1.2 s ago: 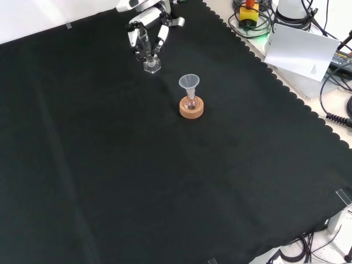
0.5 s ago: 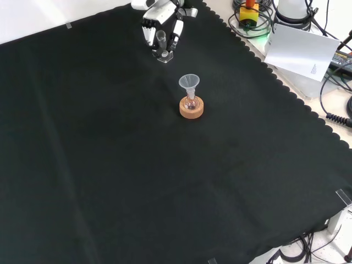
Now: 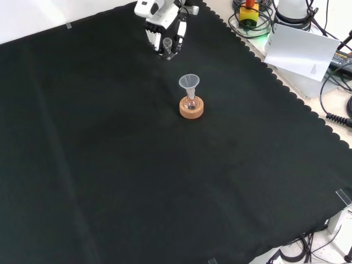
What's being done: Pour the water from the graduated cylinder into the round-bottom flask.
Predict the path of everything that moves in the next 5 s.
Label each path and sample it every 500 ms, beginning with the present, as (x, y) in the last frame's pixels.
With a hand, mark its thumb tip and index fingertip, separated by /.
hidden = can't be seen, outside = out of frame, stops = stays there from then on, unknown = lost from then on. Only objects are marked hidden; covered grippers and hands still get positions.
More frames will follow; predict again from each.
clear graduated cylinder: (168, 47) (174, 46) (179, 48) (181, 51) (183, 54) stops
white and black robot hand: (175, 50)/(162, 52) (182, 50)/(169, 54) (187, 51)/(174, 57) (189, 53)/(176, 61) (190, 55)/(178, 63) stops

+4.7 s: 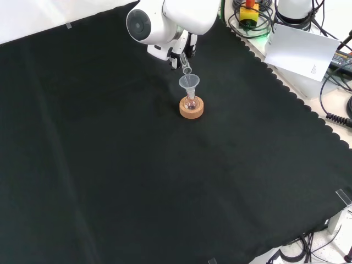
white and black robot hand: (189, 55)/(178, 65) (189, 54)/(178, 64) (189, 53)/(177, 64) (189, 52)/(178, 63) (189, 51)/(178, 62) (189, 52)/(178, 62) (190, 52)/(179, 63) (190, 53)/(180, 63) (189, 52)/(178, 62) (188, 50)/(175, 60) (187, 50)/(174, 58)

